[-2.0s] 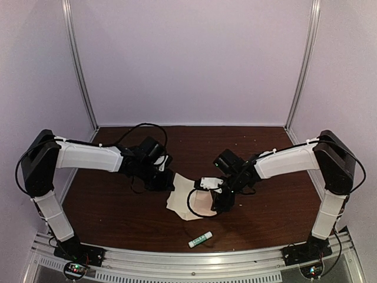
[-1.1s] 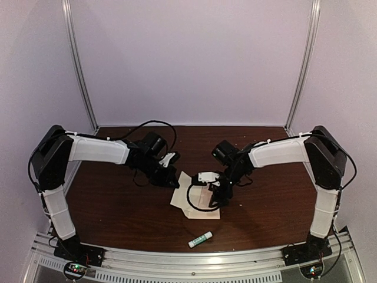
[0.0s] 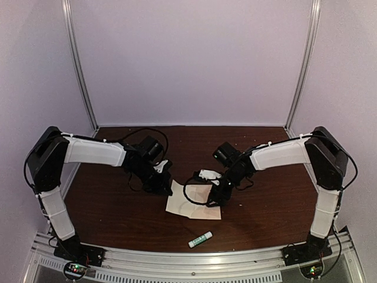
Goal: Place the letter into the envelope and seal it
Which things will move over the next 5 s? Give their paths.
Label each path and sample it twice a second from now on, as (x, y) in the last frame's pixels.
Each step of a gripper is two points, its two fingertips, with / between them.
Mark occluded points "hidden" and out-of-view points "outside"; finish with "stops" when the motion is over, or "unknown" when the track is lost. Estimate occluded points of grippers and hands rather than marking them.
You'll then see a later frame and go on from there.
robot's right gripper: (208, 206)/(213, 192) (208, 205)/(213, 192) (208, 205)/(213, 192) (208, 205)/(213, 192) (211, 201)/(218, 187) (207, 192)/(214, 178) (199, 193)/(207, 181) (199, 189)/(207, 179) (216, 188)/(223, 179) (219, 194)/(224, 187) (221, 194)/(224, 190)

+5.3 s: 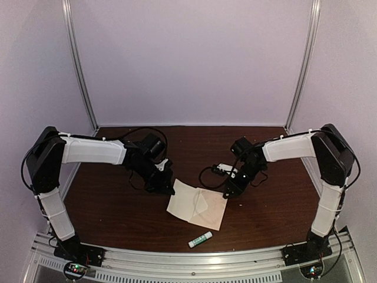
cream folded letter: (184, 201) (187, 200) (189, 198) (191, 197) (192, 196) (195, 197) (197, 198) stops
pale pink envelope: (204, 208) (205, 206) (206, 205) (207, 204) (207, 204) (210, 202) stops
robot's left gripper: (174, 194)/(174, 194) (177, 188)/(177, 188) (178, 190)/(178, 190) (180, 190)/(180, 190) (180, 188)/(180, 188) (186, 189)/(186, 189) (186, 191)/(186, 191) (188, 190)/(188, 190) (192, 189)/(192, 189) (190, 188)/(190, 188) (194, 185)/(194, 185)
robot's right gripper: (224, 198)/(227, 194) (227, 187)/(231, 181) (223, 202)/(226, 197) (222, 203)/(224, 198) stops

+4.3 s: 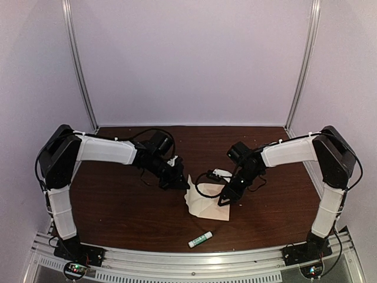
cream folded letter: (199, 198) (199, 198) (199, 199) (197, 201) (196, 203) (194, 203) (192, 202) stops
pale pink envelope: (210, 202) (212, 202) (214, 203) (214, 205) (213, 206) (212, 207) (211, 208) stops
robot's left gripper: (189, 188)/(189, 188) (193, 184)/(193, 184) (187, 193)/(187, 193) (186, 196)/(186, 196) (185, 195)/(185, 195) (182, 194)/(182, 194) (181, 195)/(181, 195) (182, 192)/(182, 192) (180, 195)/(180, 195) (179, 194)/(179, 194) (184, 195)/(184, 195)
robot's right gripper: (219, 205)/(223, 199) (219, 205)/(223, 198) (220, 204)/(224, 198) (225, 195)/(229, 188) (223, 187)/(226, 180) (230, 195)/(232, 192) (230, 194)/(233, 189) (214, 183)/(219, 176) (205, 194)/(209, 187) (203, 190)/(207, 185) (202, 189)/(206, 183)

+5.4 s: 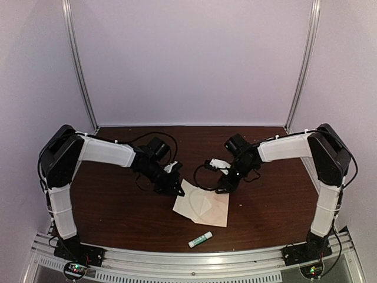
robot's left gripper: (184, 195)/(184, 195) (183, 195)/(183, 195) (180, 195)/(180, 195) (178, 195)/(178, 195) (182, 192)/(182, 192) (183, 194)/(183, 194) (185, 194)/(185, 194) (189, 193)/(189, 193) (192, 192)/(192, 192) (194, 193)/(194, 193) (188, 200)/(188, 200)
robot's right gripper: (216, 192)/(220, 184) (221, 203)/(222, 195) (221, 203)/(223, 195) stops

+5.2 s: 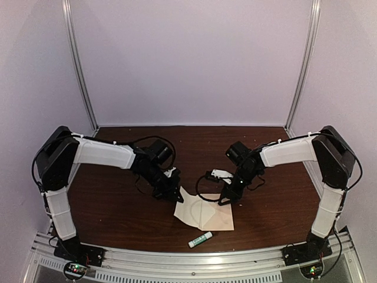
cream folded letter: (190, 209) (190, 205) (192, 190) (193, 185) (191, 188) (190, 191) stops
pale pink envelope: (213, 212) (213, 212) (213, 212) (211, 210) (209, 208) (206, 205) stops
robot's left gripper: (183, 202)/(183, 202) (180, 203)/(180, 203) (188, 183)/(188, 183) (187, 191)/(187, 191) (186, 185)/(186, 185) (187, 184)/(187, 184) (184, 190)/(184, 190) stops
robot's right gripper: (219, 205)/(222, 198) (219, 205)/(222, 198) (230, 193)/(233, 184) (233, 208)/(232, 194) (225, 216)/(222, 202) (218, 210)/(219, 198) (218, 210)/(219, 198) (218, 211)/(219, 198) (217, 210)/(218, 197) (224, 213)/(225, 199) (220, 215)/(221, 201)

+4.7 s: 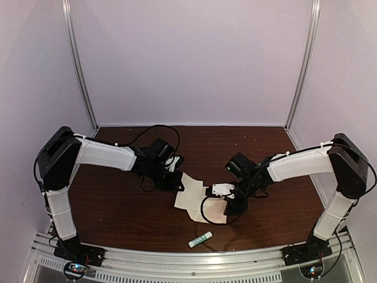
cream folded letter: (190, 193) (188, 191) (188, 190) (187, 189) (188, 190) (187, 193) (186, 197) (187, 199) (188, 199) (188, 205) (187, 204)
pale pink envelope: (207, 205) (202, 205) (201, 205) (200, 204) (200, 203) (199, 203) (199, 203) (199, 203) (201, 204) (204, 211) (204, 210)
robot's left gripper: (183, 190)/(183, 190) (181, 187)/(181, 187) (181, 189)/(181, 189) (182, 182)/(182, 182) (183, 187)/(183, 187) (180, 195)/(180, 195) (179, 198)/(179, 198) (179, 195)/(179, 195) (181, 194)/(181, 194) (181, 200)/(181, 200) (182, 193)/(182, 193)
robot's right gripper: (225, 215)/(226, 201) (219, 215)/(220, 201) (217, 215)/(219, 201) (217, 215)/(218, 201) (216, 214)/(217, 201) (215, 214)/(217, 200) (215, 214)/(217, 200) (215, 214)/(217, 200) (216, 214)/(217, 200) (223, 199)/(225, 187) (219, 199)/(223, 188)

